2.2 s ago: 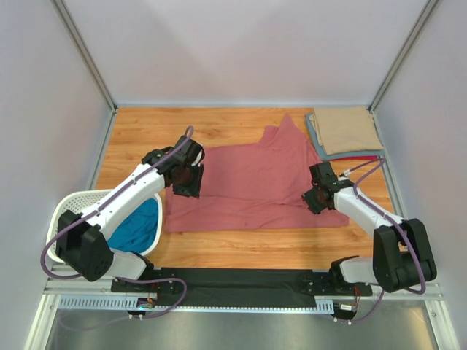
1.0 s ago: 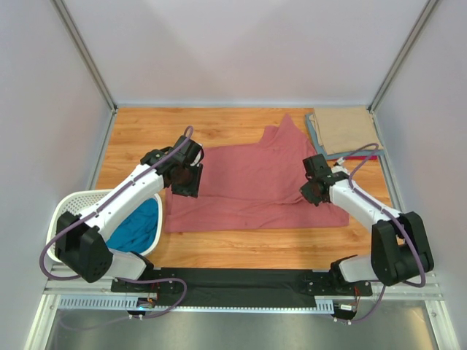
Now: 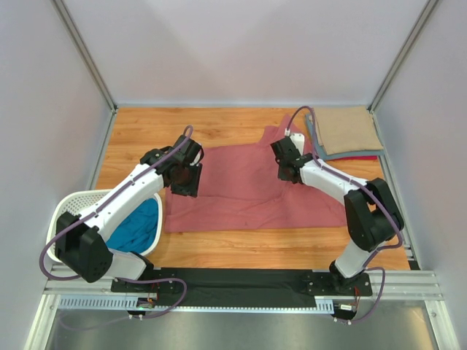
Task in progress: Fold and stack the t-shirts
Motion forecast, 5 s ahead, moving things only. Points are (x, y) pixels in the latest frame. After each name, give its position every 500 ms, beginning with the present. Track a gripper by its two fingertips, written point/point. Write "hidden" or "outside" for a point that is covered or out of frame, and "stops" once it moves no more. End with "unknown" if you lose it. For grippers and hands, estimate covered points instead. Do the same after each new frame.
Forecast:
robot's left gripper: (188, 194)/(196, 195) (187, 194)/(195, 195) (191, 200)/(199, 201) (189, 216)/(197, 216) (180, 217)/(188, 217) (181, 211)/(190, 211) (182, 229)/(185, 229) (177, 227)/(184, 227) (173, 165)/(183, 163) (165, 155)/(174, 153) (163, 148)/(172, 146)
robot's right gripper: (288, 175)/(288, 175) (281, 175)/(283, 175) (313, 194)/(318, 196) (334, 216)/(338, 220) (340, 216)/(344, 221) (339, 212)/(343, 216) (334, 216)/(338, 220) (338, 219)/(343, 223) (314, 147)/(327, 154) (291, 113)/(300, 117) (290, 109)/(299, 113)

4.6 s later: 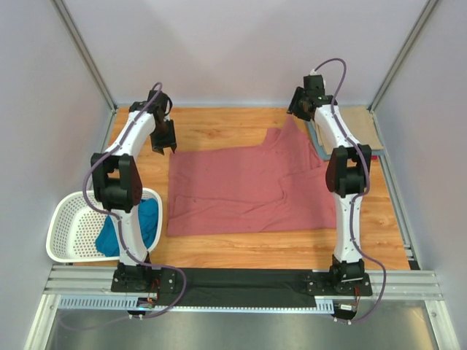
robot's right gripper: (291, 113)/(300, 117) (289, 108)/(299, 113) (290, 111)/(296, 116) (285, 112)/(291, 116) (285, 114)/(290, 118) (289, 117)/(290, 118) (292, 108)/(292, 108) (301, 102)/(301, 102) (297, 107)/(297, 107) (297, 107)/(297, 107) (309, 109)/(309, 109)

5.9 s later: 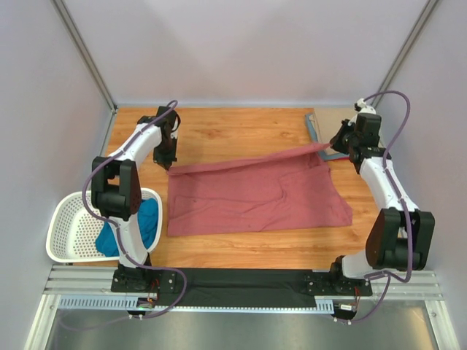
robot's left gripper: (167, 169)/(167, 169) (163, 174)/(163, 174) (165, 185)/(165, 185) (161, 187)/(163, 187) (177, 180)/(180, 180) (174, 187)/(177, 187) (174, 189)/(177, 189) (172, 188)/(176, 187) (171, 180)/(176, 179) (171, 184)/(171, 184) (170, 181)/(171, 181)
robot's right gripper: (332, 141)/(332, 141) (340, 173)/(340, 173) (344, 184)/(344, 184) (342, 195)/(345, 198) (322, 179)/(327, 183) (322, 201)/(329, 207) (328, 210)/(330, 212) (341, 202)/(341, 202) (340, 201)/(340, 201) (348, 191)/(348, 191) (342, 210)/(345, 212)

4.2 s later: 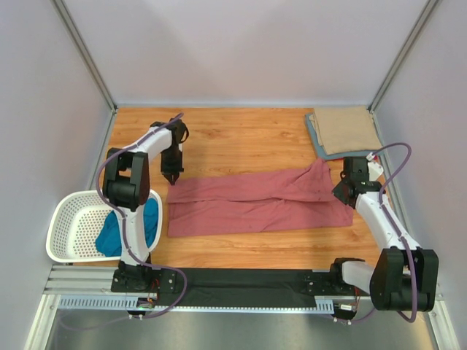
robot's left gripper: (173, 184)/(173, 184) (171, 184)/(171, 184) (171, 176)/(174, 176) (188, 187)/(191, 187) (185, 189)/(188, 189) (182, 177)/(186, 176) (182, 177)/(186, 177) (183, 179)/(187, 179) (184, 193)/(188, 193) (184, 188)/(188, 188) (185, 188)/(189, 188)
robot's right gripper: (340, 196)/(340, 196) (348, 206)/(348, 206) (339, 198)/(345, 203) (308, 187)/(316, 191) (296, 184)/(304, 187) (296, 188)/(297, 188) (294, 200)/(294, 200) (304, 205)/(308, 207) (319, 207)/(323, 209) (330, 199)/(333, 202) (335, 197)/(340, 203)

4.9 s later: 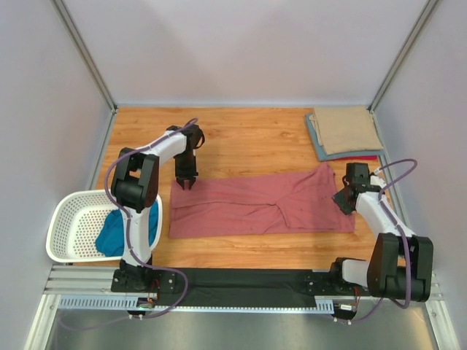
dusty red t-shirt: (265, 205) (265, 205) (265, 205) (266, 205) (268, 205) (268, 205) (268, 205) (259, 201) (240, 188) (229, 175) (229, 175)
robot's left gripper: (185, 189)/(189, 188) (185, 187)/(189, 187) (184, 185)/(188, 185) (183, 185)/(187, 185) (179, 185)/(184, 185) (196, 175)/(200, 175) (196, 197)/(201, 197) (174, 190)/(179, 191) (165, 179)/(170, 178) (184, 183)/(189, 183) (204, 206)/(207, 207)
robot's right gripper: (337, 203)/(341, 208) (324, 171)/(332, 176) (325, 176)/(332, 180) (329, 181)/(329, 181) (338, 188)/(338, 188) (335, 182)/(341, 190) (316, 194)/(323, 202) (302, 182)/(310, 189) (282, 157)/(290, 163) (256, 134)/(266, 139) (272, 124)/(285, 129)

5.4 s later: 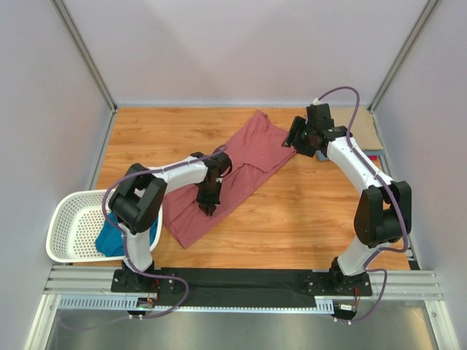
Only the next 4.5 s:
dusty red t-shirt: (230, 176) (233, 185) (233, 185) (242, 183) (248, 181) (249, 181) (253, 179) stops
robot's left gripper: (209, 214)/(211, 215) (219, 227)/(223, 227) (215, 241)/(218, 242) (235, 247)/(239, 247) (216, 225)/(220, 225) (200, 242)/(203, 242) (214, 255)/(217, 255) (203, 233)/(210, 234) (199, 239)/(206, 239) (202, 238)/(208, 239)
robot's right gripper: (284, 145)/(296, 151) (295, 154)/(304, 160) (294, 149)/(299, 154) (295, 135)/(295, 135) (295, 134)/(302, 139) (281, 160)/(285, 164) (282, 152)/(284, 153) (279, 188)/(288, 191) (270, 235)/(280, 236) (265, 239)/(274, 242)

